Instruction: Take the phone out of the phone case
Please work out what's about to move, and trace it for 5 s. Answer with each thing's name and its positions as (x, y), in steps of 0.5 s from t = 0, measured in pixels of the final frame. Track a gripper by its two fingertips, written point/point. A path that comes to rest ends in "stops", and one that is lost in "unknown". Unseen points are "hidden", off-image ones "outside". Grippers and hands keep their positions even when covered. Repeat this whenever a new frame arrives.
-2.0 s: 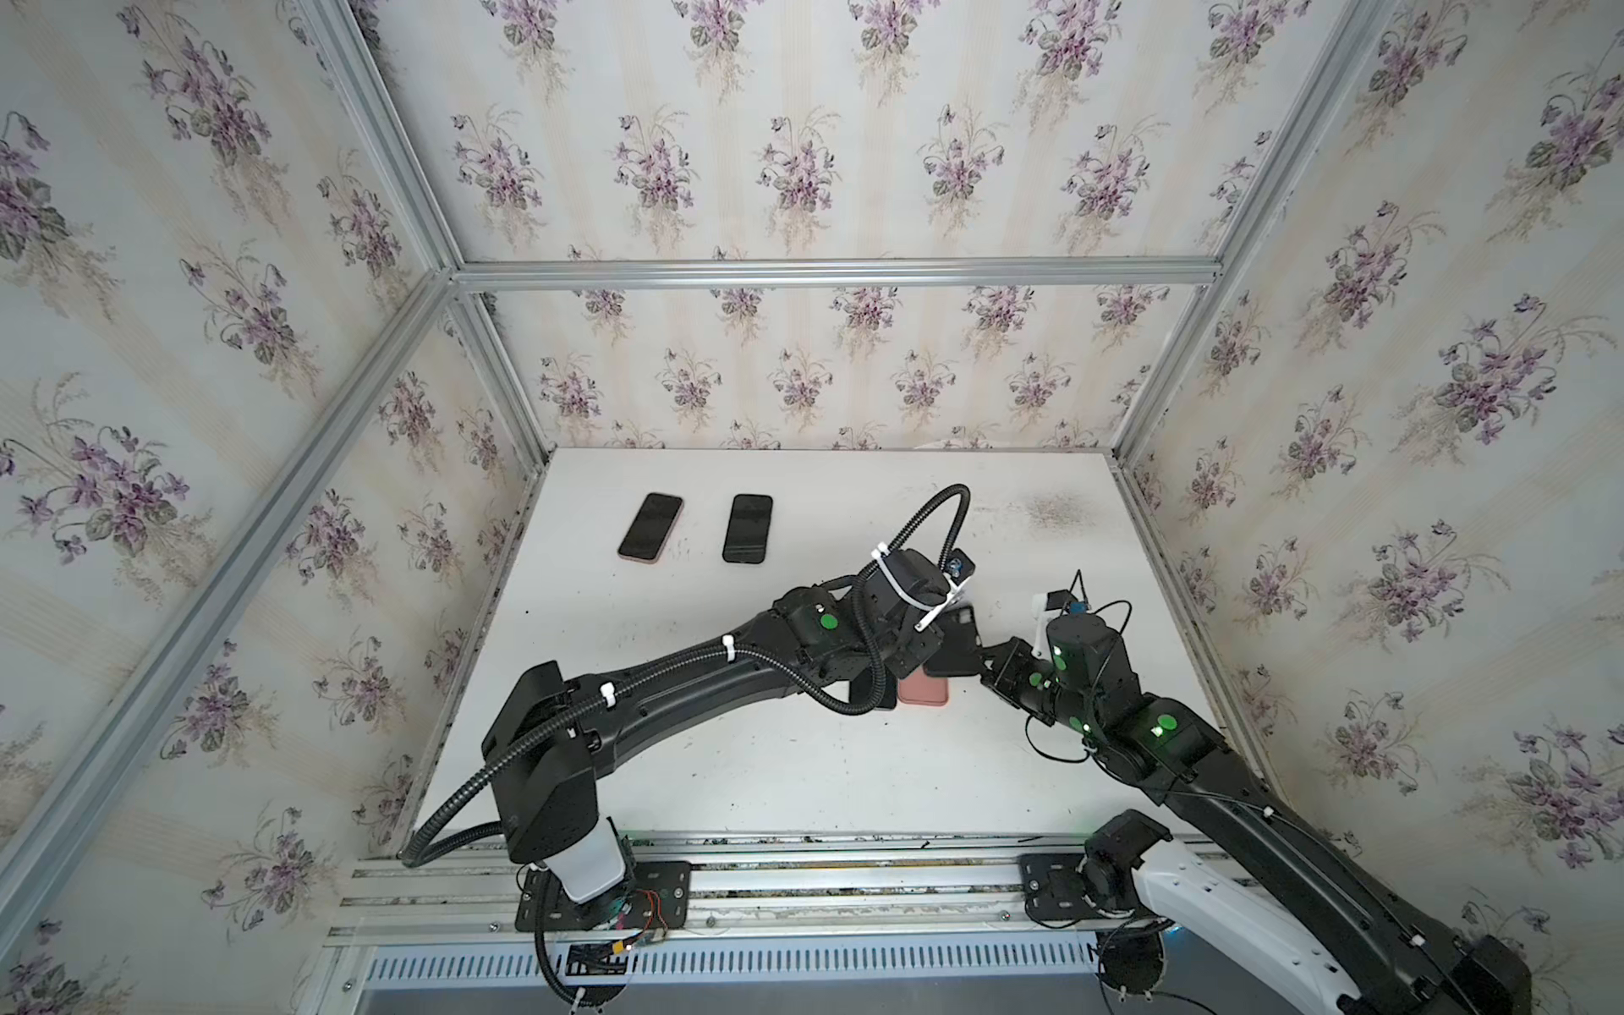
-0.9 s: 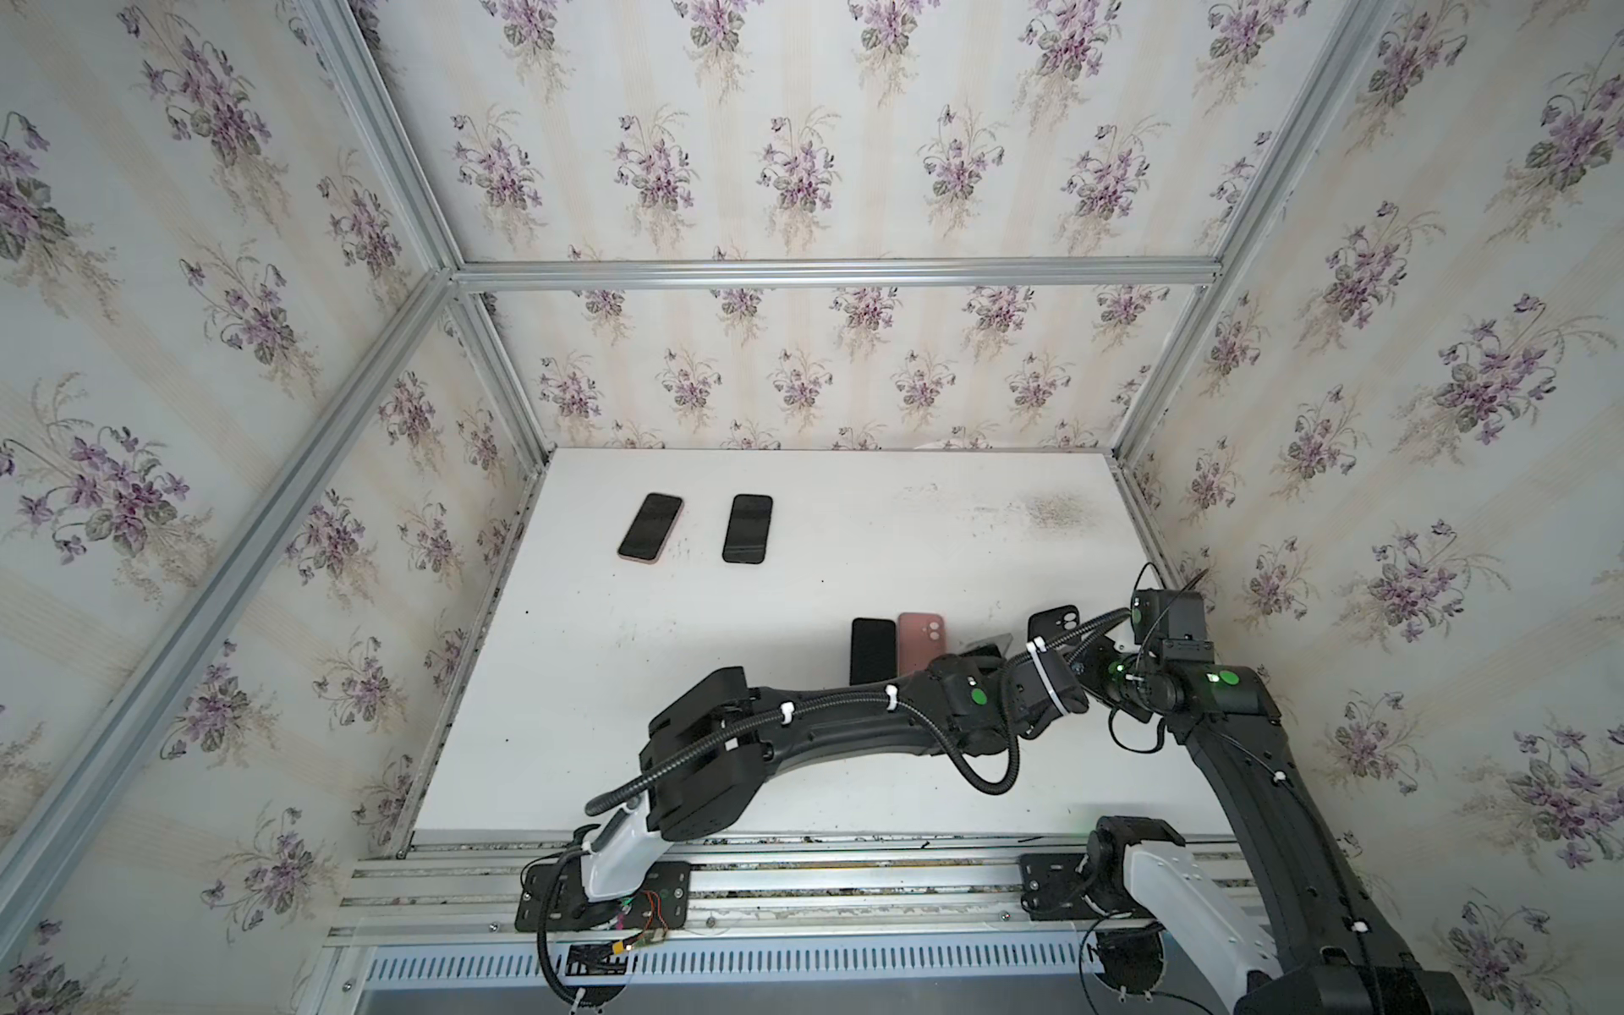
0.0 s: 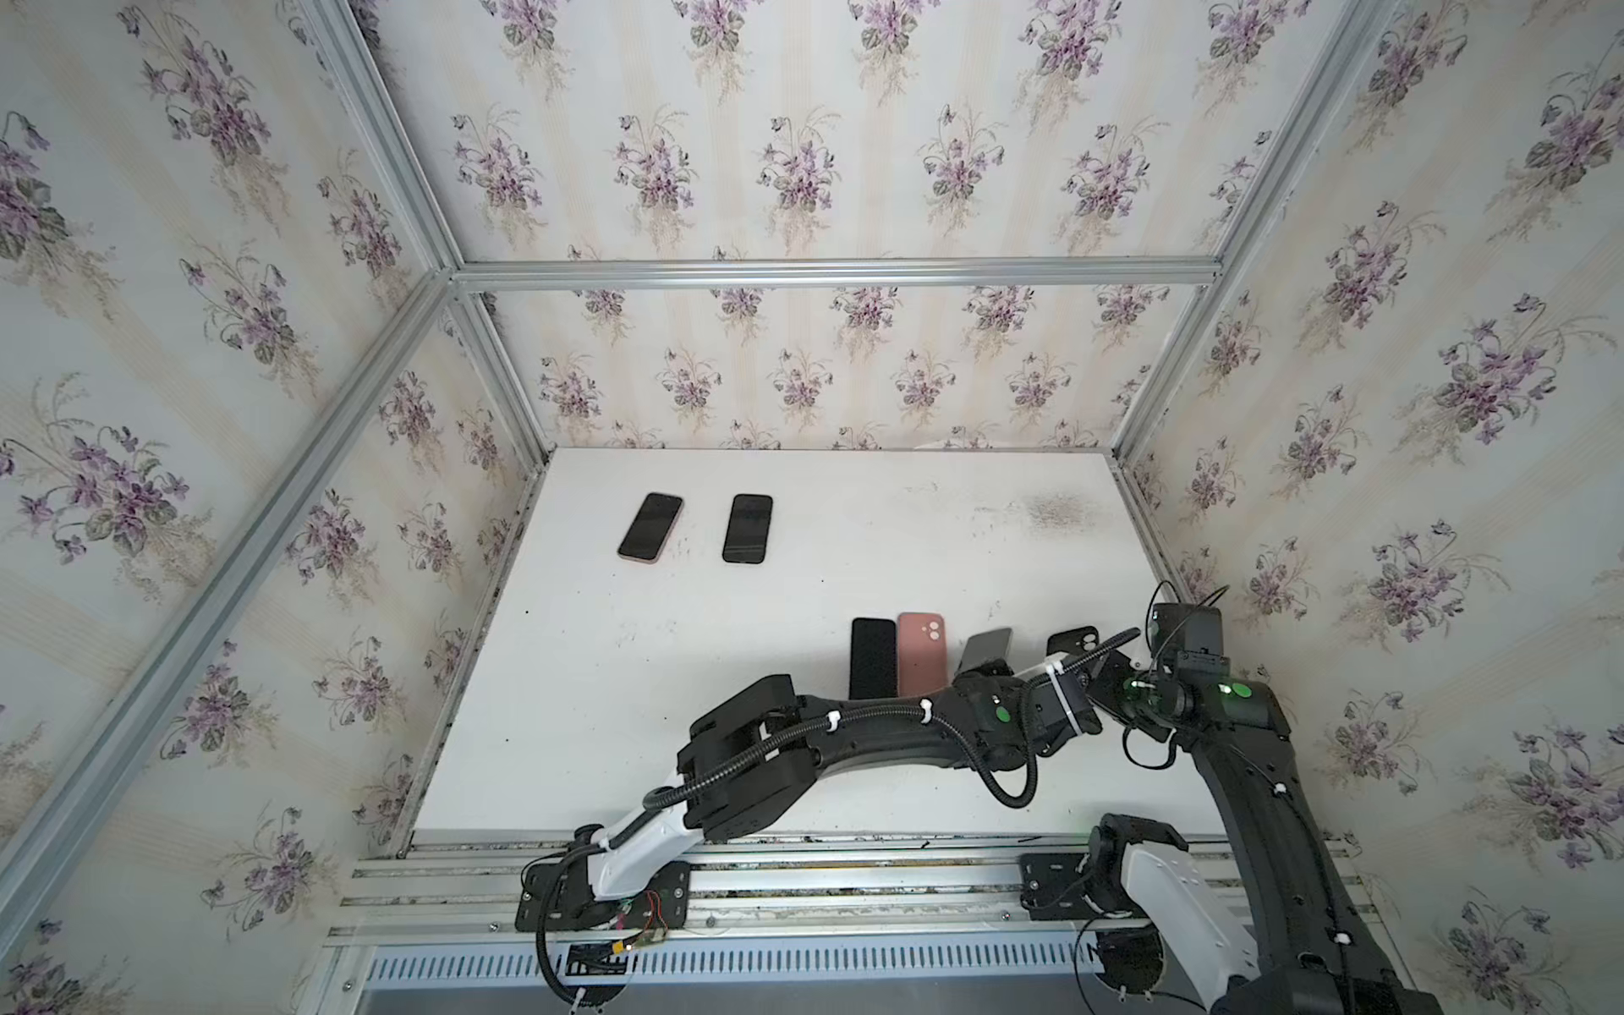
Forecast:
black phone: (873, 662) (873, 662) (873, 662) (873, 662) (873, 662) (873, 662) (873, 662) (862, 662) (844, 661) (826, 660) (784, 658)
pink phone case: (921, 657) (921, 657) (921, 657) (921, 657) (921, 657) (921, 657) (921, 657) (910, 656) (892, 654) (874, 653) (832, 648)
black phone: (979, 660) (975, 664) (974, 667) (974, 667) (975, 668) (977, 671) (979, 674) (967, 671) (946, 665) (925, 658) (879, 651)
black phone case: (1073, 667) (1069, 663) (1060, 678) (1041, 693) (1038, 694) (1038, 688) (1038, 682) (1023, 675) (997, 667) (972, 659) (924, 649)
robot's left gripper: (989, 675)/(991, 680) (981, 693)/(988, 711) (930, 621)/(966, 660) (890, 652)/(910, 662) (911, 673)/(927, 680) (919, 682)/(934, 689) (933, 692)/(956, 703) (910, 613)/(949, 625) (813, 587)/(866, 588) (730, 581)/(786, 568) (702, 582)/(757, 565)
robot's right gripper: (1095, 689)/(1099, 692) (1091, 687)/(1095, 690) (1084, 698)/(1088, 701) (1062, 722)/(1066, 725) (1064, 721)/(1068, 723) (1064, 717)/(1068, 720) (1061, 707)/(1065, 710) (1056, 703)/(1060, 705) (1033, 697)/(1036, 699) (999, 689)/(1002, 690) (946, 674)/(950, 676)

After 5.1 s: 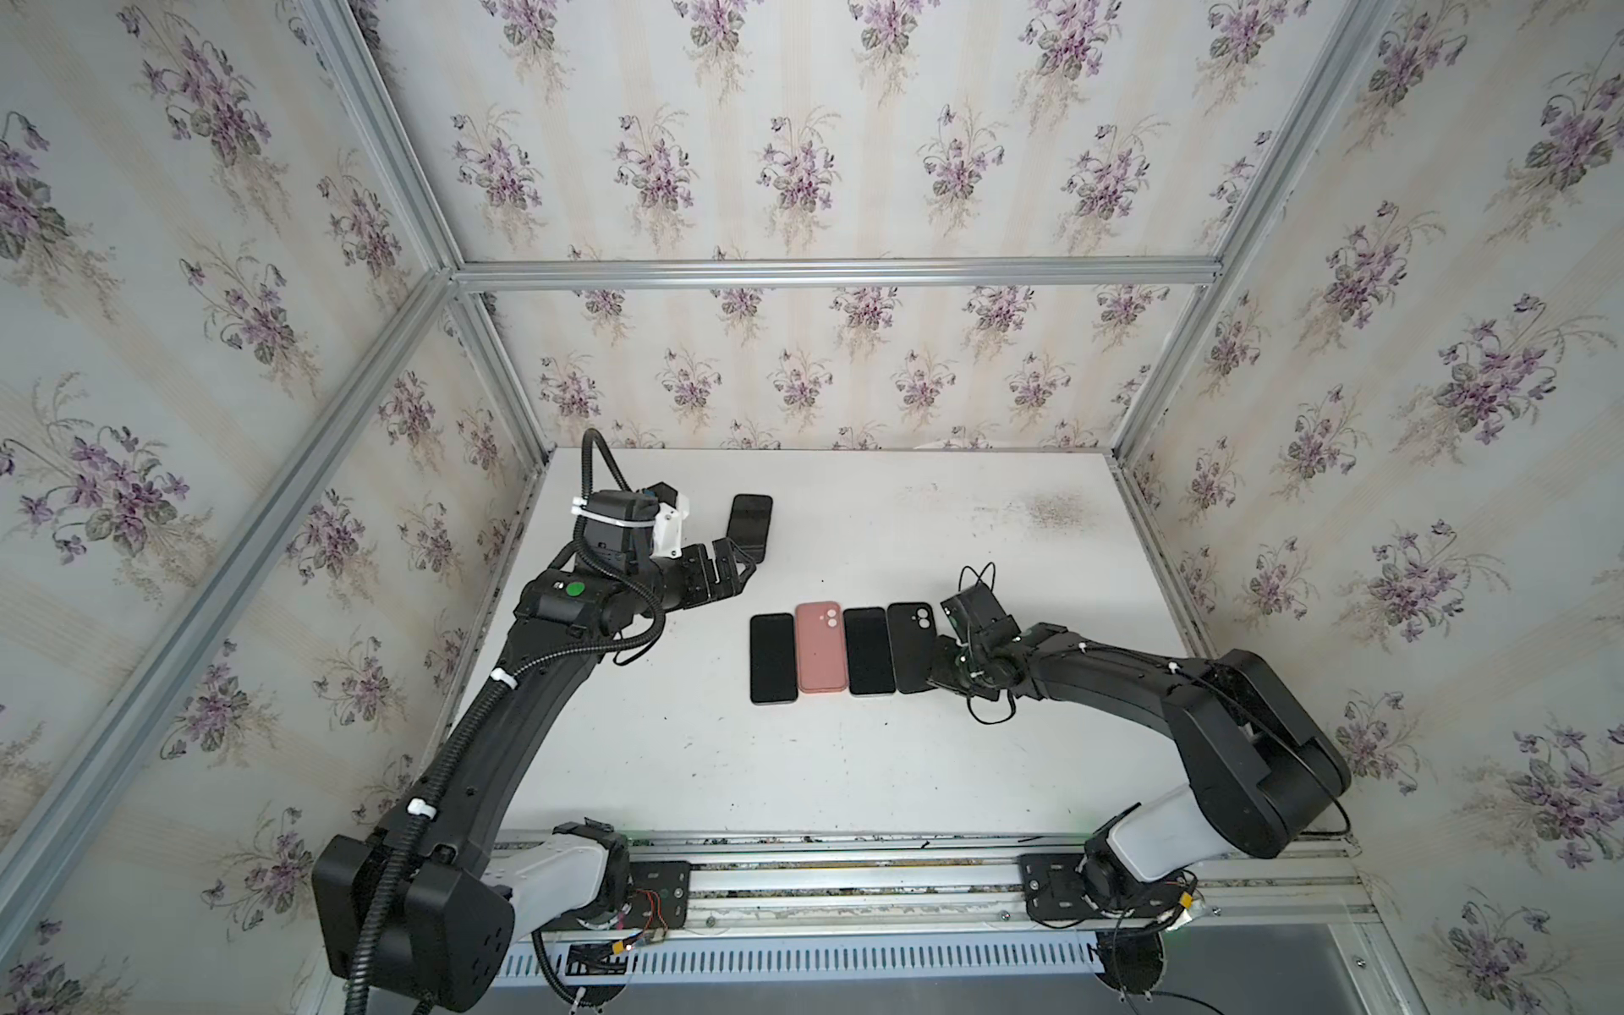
robot's left gripper: (698, 583)/(754, 566) (695, 586)/(750, 567) (686, 553)/(745, 536) (709, 522)/(767, 517) (722, 528)/(776, 524) (728, 534)/(779, 530) (728, 532)/(766, 529) (722, 534)/(774, 533) (726, 544)/(770, 545) (733, 555)/(773, 553) (758, 569)/(796, 557)
robot's right gripper: (937, 674)/(941, 676) (908, 679)/(940, 688) (919, 656)/(982, 659) (918, 625)/(981, 621) (890, 610)/(949, 609) (881, 608)/(939, 609) (872, 602)/(929, 604) (868, 594)/(924, 597) (870, 580)/(925, 585) (871, 582)/(925, 588) (844, 589)/(884, 601)

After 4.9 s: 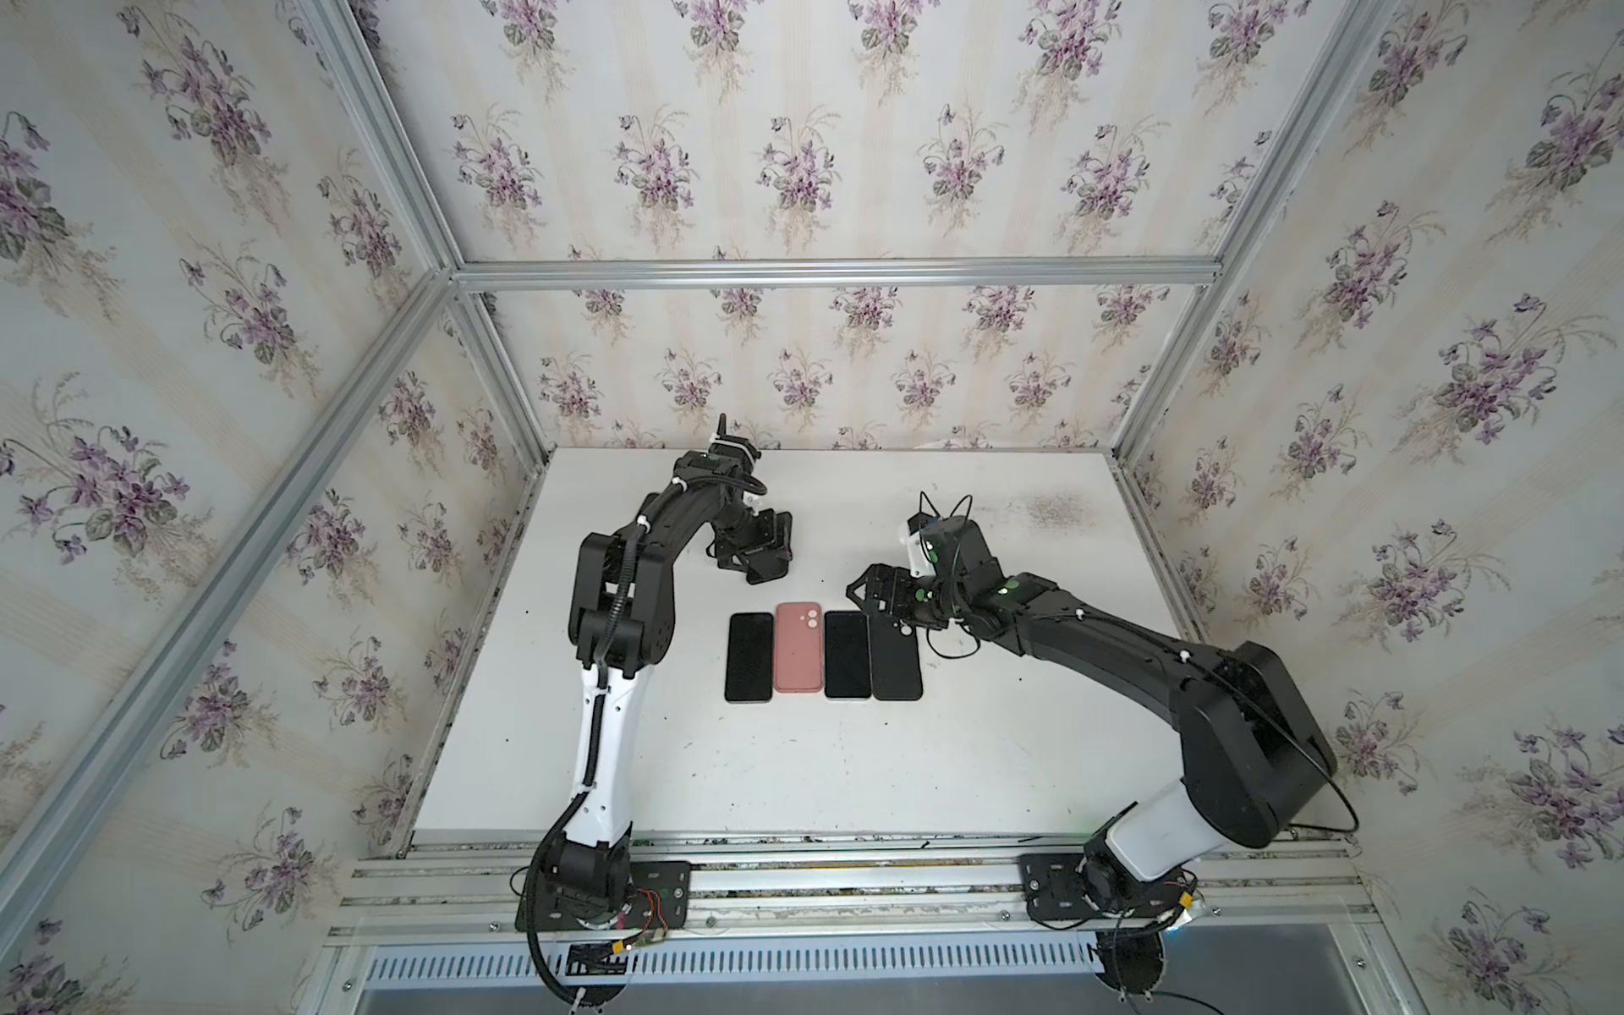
black phone in dark case: (766, 546) (779, 550) (790, 553) (792, 553) (801, 546) (838, 534) (857, 523) (848, 520) (841, 524) (838, 529) (829, 498)
robot's left gripper: (753, 568)/(791, 558) (767, 572)/(803, 557) (774, 578)/(810, 562) (778, 579)/(813, 563) (779, 571)/(814, 555) (754, 476)/(795, 453) (766, 456)/(798, 456) (798, 485)/(813, 504) (809, 486)/(816, 497) (816, 490)/(816, 492) (802, 465)/(804, 466)
robot's right gripper: (850, 591)/(893, 602) (811, 582)/(842, 597) (794, 578)/(814, 591) (795, 573)/(806, 581) (798, 569)/(802, 572) (833, 577)/(838, 579) (880, 557)/(884, 554) (873, 564)/(876, 559) (865, 568)/(867, 563) (861, 576)/(862, 571) (880, 548)/(898, 527)

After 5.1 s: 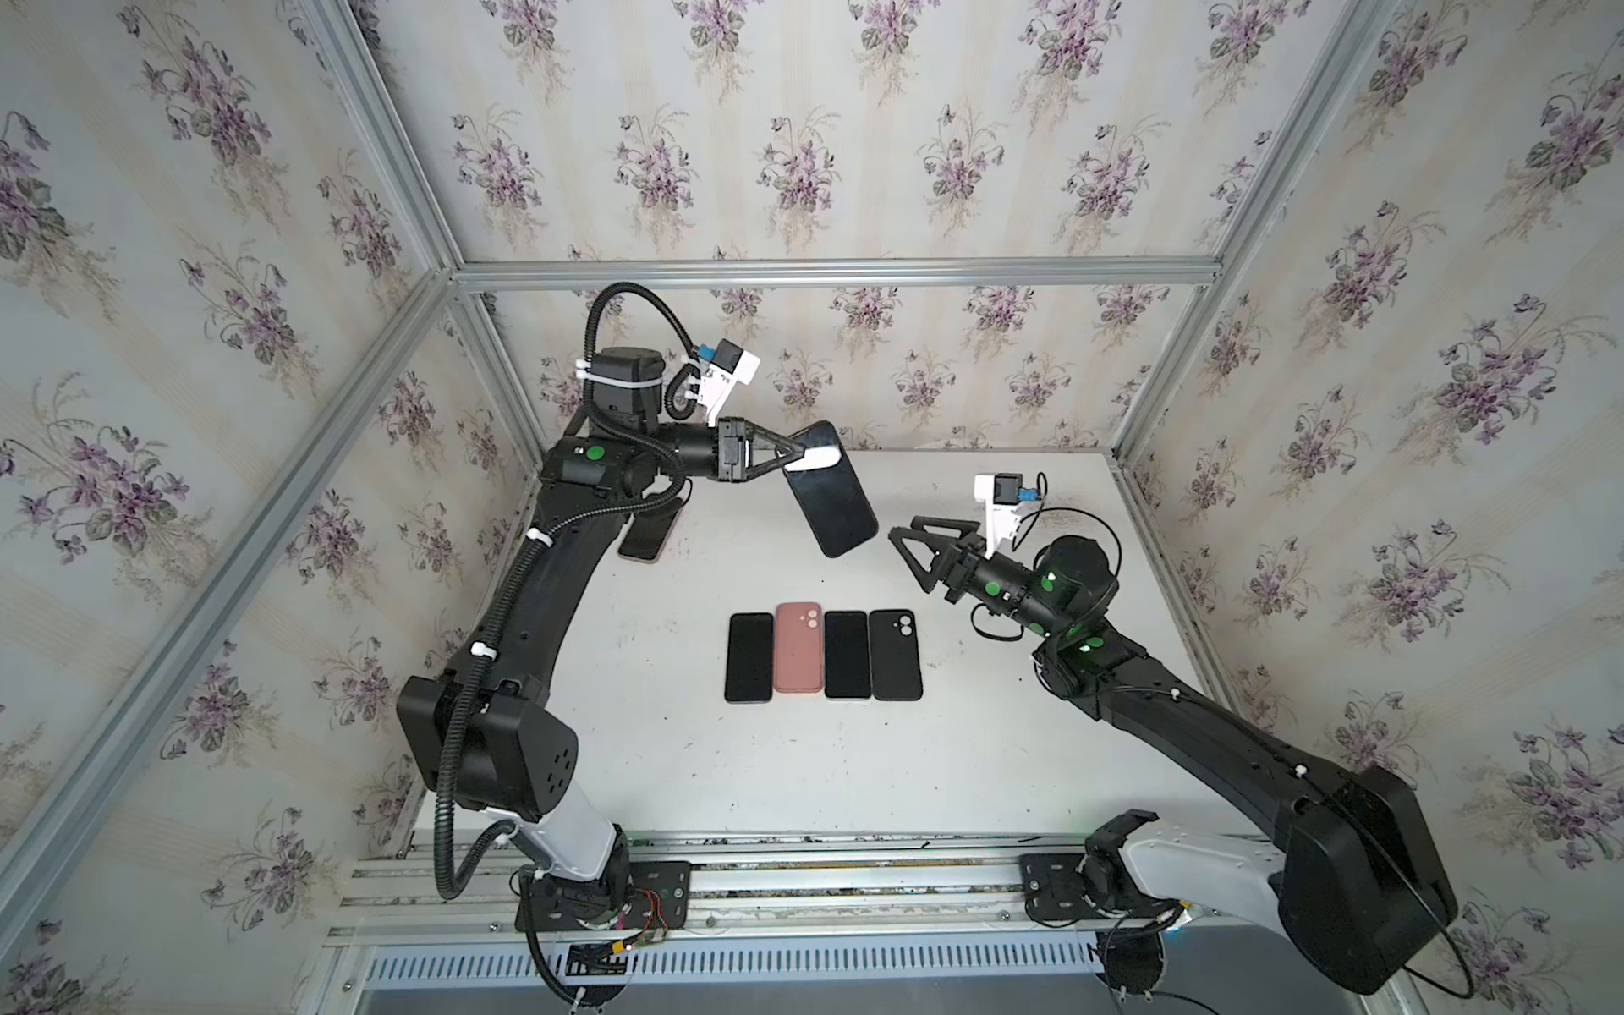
black phone in dark case: (827, 490) (834, 443) (835, 444) (837, 450) (834, 454) (833, 457) (836, 453) (837, 444) (850, 440) (858, 459) (822, 545)
robot's left gripper: (799, 450)/(802, 450) (786, 413)/(787, 408) (792, 437)/(792, 431) (787, 443)/(787, 437) (786, 449)/(787, 443) (787, 450)/(787, 444) (788, 445)/(789, 440) (792, 431)/(792, 425) (804, 424)/(804, 418) (819, 417)/(822, 416) (798, 520)/(801, 525)
robot's right gripper: (891, 533)/(912, 521) (908, 512)/(928, 529) (868, 497)/(884, 515) (869, 497)/(881, 514) (865, 494)/(871, 509) (870, 489)/(873, 498) (877, 487)/(877, 490) (870, 489)/(870, 491) (881, 501)/(885, 499) (930, 534)/(961, 501) (894, 612)/(896, 574)

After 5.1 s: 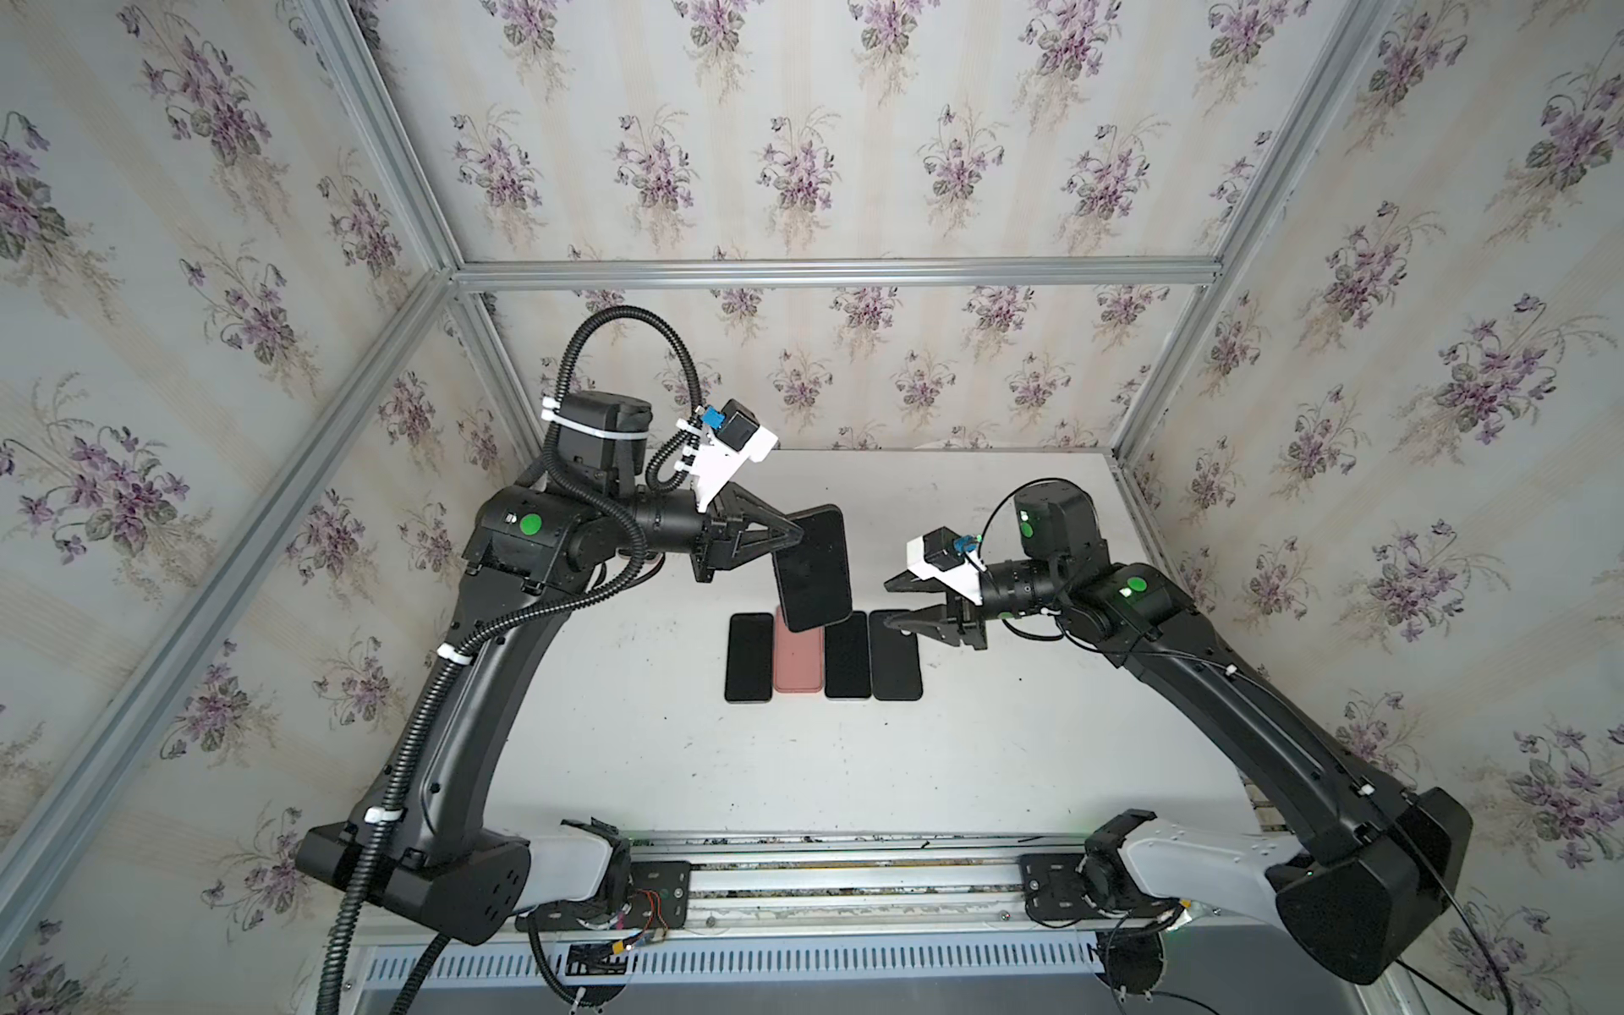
black phone in dark case: (812, 568) (817, 571) (822, 571) (823, 574) (830, 578) (841, 571) (853, 567) (861, 519) (868, 505) stops
robot's left gripper: (797, 527)/(799, 532) (803, 527)/(806, 533) (807, 529)/(809, 534) (810, 530)/(812, 535) (822, 535)/(823, 540) (841, 519)/(843, 523) (850, 516)/(851, 518) (838, 468)/(839, 465) (839, 454)/(839, 451) stops
robot's right gripper: (887, 622)/(887, 586) (863, 647)/(858, 616) (855, 640)/(851, 613) (855, 635)/(852, 618) (857, 638)/(855, 628) (857, 637)/(856, 626) (859, 619)/(861, 597) (904, 576)/(930, 551) (909, 573)/(919, 554) stops

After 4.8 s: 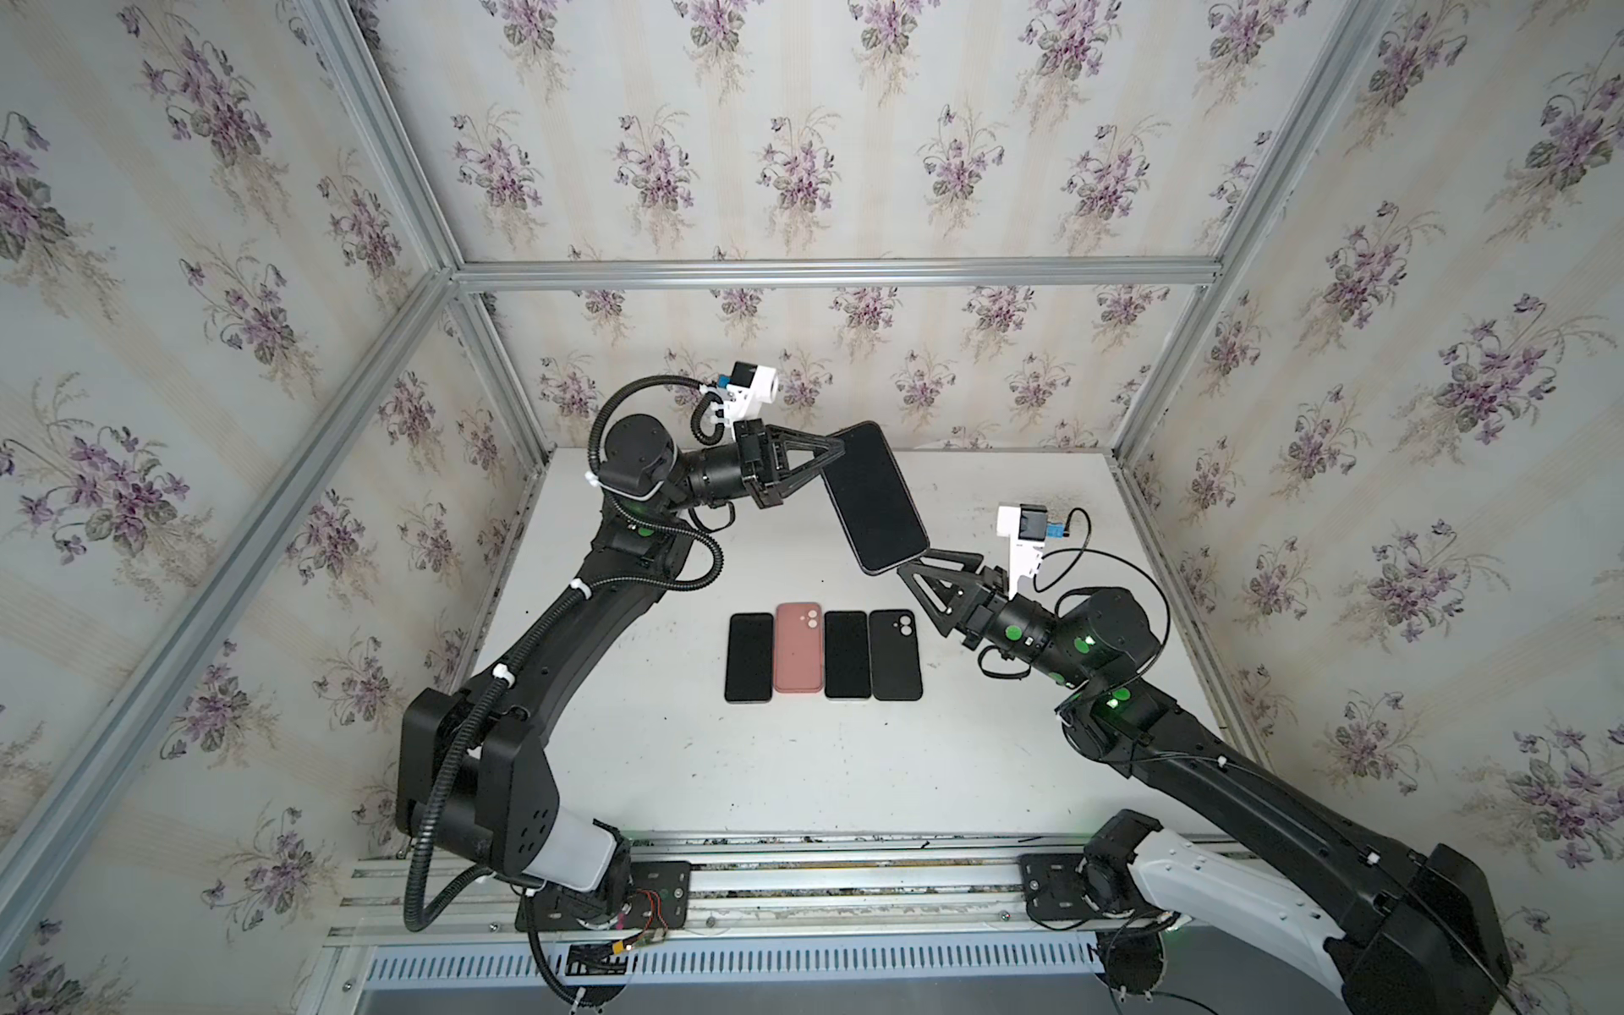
black phone in dark case: (873, 497) (879, 497) (881, 505) (878, 524) (881, 556) (884, 592) (886, 606) stops
robot's left gripper: (843, 451)/(842, 448) (850, 453)/(850, 450) (853, 462)/(852, 459) (852, 478)/(852, 475) (845, 538)/(853, 517) (830, 543)/(855, 521) (846, 576)/(885, 572) (864, 607)/(905, 632) (863, 601)/(896, 625) (875, 603)/(890, 615) (882, 610)/(886, 613)
robot's right gripper: (902, 566)/(910, 551) (902, 559)/(911, 546) (910, 552)/(916, 545) (907, 557)/(908, 557) (899, 585)/(900, 586) (898, 608)/(900, 610) stops

